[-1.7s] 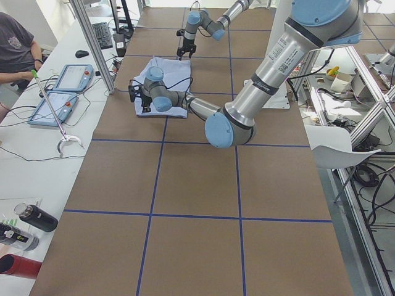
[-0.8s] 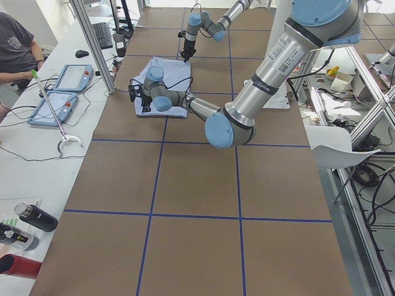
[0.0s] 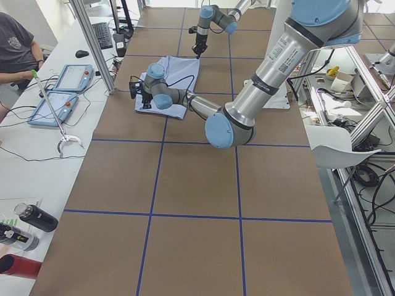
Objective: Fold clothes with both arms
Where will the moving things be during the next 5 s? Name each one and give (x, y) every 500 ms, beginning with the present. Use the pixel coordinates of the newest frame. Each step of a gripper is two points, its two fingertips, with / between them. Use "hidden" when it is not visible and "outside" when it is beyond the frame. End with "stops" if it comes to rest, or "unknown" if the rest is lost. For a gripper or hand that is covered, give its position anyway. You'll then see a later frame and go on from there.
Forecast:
light blue shirt: (169, 86) (196, 80) (214, 76) (214, 76) (214, 76) (214, 76) (214, 76) (214, 76) (214, 76) (205, 83) (192, 92)
robot's left gripper: (144, 108)/(144, 102) (150, 100)/(149, 95) (156, 95)/(155, 89) (176, 99)/(175, 91) (194, 104)/(191, 96) (199, 107)/(196, 100) (200, 108)/(198, 101) (200, 108)/(198, 103) (199, 106)/(199, 106) (183, 108)/(183, 108) (148, 109)/(148, 109)
robot's right gripper: (199, 58)/(199, 58) (233, 58)/(233, 58) (253, 60)/(255, 58) (215, 54)/(224, 50) (185, 47)/(193, 42) (178, 47)/(186, 42) stops

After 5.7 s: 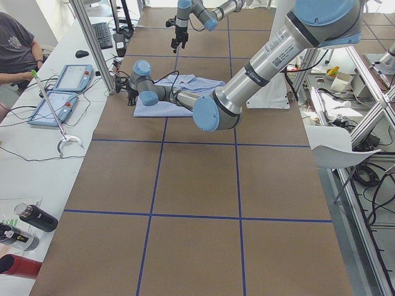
robot's left gripper: (130, 104)/(130, 98) (143, 101)/(143, 94) (148, 104)/(149, 97) (150, 107)/(150, 99) (150, 107)/(151, 99) (151, 107)/(151, 98) (151, 107)/(151, 98) (151, 107)/(151, 98) (153, 105)/(153, 96) stops
robot's right gripper: (176, 54)/(183, 50) (192, 70)/(197, 65) (210, 82)/(210, 74) (219, 85)/(216, 76) (220, 86)/(216, 76) (219, 81)/(215, 71) (218, 76)/(214, 67) (216, 71)/(212, 61) (209, 76)/(206, 66) (204, 81)/(201, 71) (200, 79)/(197, 69)

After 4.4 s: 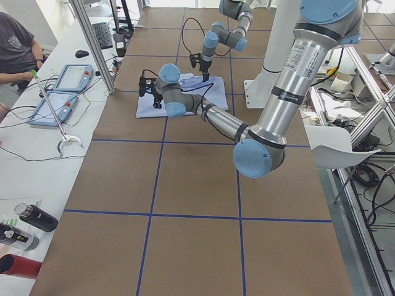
robot's left gripper: (155, 105)/(155, 97) (155, 106)/(155, 97) (155, 105)/(156, 96) (156, 102)/(156, 93) (159, 99)/(159, 90) (159, 98)/(160, 89) (160, 95)/(161, 86) (162, 92)/(163, 83) stops
robot's right gripper: (204, 81)/(201, 71) (201, 80)/(198, 70) (197, 71)/(193, 61) (193, 68)/(190, 58) (191, 71)/(194, 62) (192, 72)/(200, 68) (196, 70)/(207, 68) (208, 76)/(218, 74) (215, 80)/(224, 77) (217, 81)/(224, 79) (219, 80)/(220, 79)

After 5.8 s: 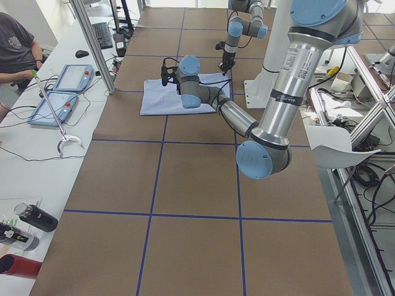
light blue shirt: (186, 94) (188, 93) (189, 93) (189, 93) (189, 93) (188, 93) (187, 92) (185, 92) (181, 93) (176, 94) (172, 94)
robot's left gripper: (177, 90)/(177, 81) (211, 95)/(208, 87) (234, 106)/(229, 99) (237, 111)/(231, 104) (237, 111)/(232, 104) (235, 109)/(233, 107) (234, 102)/(234, 101) (228, 85)/(228, 85) (205, 82)/(205, 82) (183, 85)/(183, 85) (167, 88)/(167, 88)
robot's right gripper: (224, 75)/(224, 75) (227, 75)/(227, 75) (228, 76)/(229, 75) (228, 75)/(228, 75) (228, 75)/(228, 75) (228, 75)/(229, 75) (228, 75)/(228, 75) (221, 68)/(221, 68) (202, 63)/(202, 62) (184, 63)/(185, 63) (169, 68)/(170, 68)

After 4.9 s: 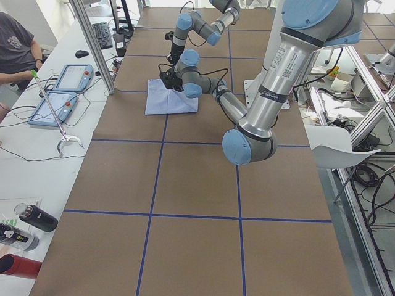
light blue shirt: (173, 94) (169, 93) (164, 92) (160, 91) stops
robot's left gripper: (172, 88)/(172, 87) (159, 92)/(158, 91) (151, 97)/(151, 97) (147, 100)/(147, 100) (144, 103)/(144, 102) (139, 107)/(137, 100) (137, 107)/(135, 99) (136, 121)/(138, 113) (126, 140)/(131, 132) (134, 152)/(141, 143) (145, 166)/(155, 149)
robot's right gripper: (173, 67)/(174, 67) (164, 69)/(164, 69) (157, 71)/(158, 71) (155, 73)/(155, 73) (153, 74)/(153, 74) (145, 70)/(151, 67) (138, 57)/(148, 53) (148, 45)/(155, 39) (160, 31)/(164, 25) (177, 22)/(178, 16) (193, 14)/(193, 9)

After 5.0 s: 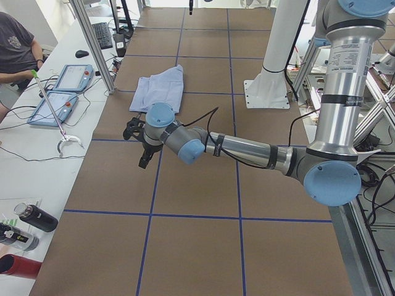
robot's left gripper: (145, 166)/(155, 149) (152, 173)/(162, 155) (156, 173)/(165, 155) (158, 173)/(167, 154) (161, 174)/(168, 155) (159, 201)/(168, 180) (163, 210)/(170, 188) (165, 210)/(173, 188) (164, 206)/(173, 184) stops
robot's right gripper: (192, 14)/(193, 9) (200, 12)/(199, 7) (201, 11)/(201, 6) (201, 7)/(201, 2) (204, 5)/outside (205, 6)/(206, 1) stops

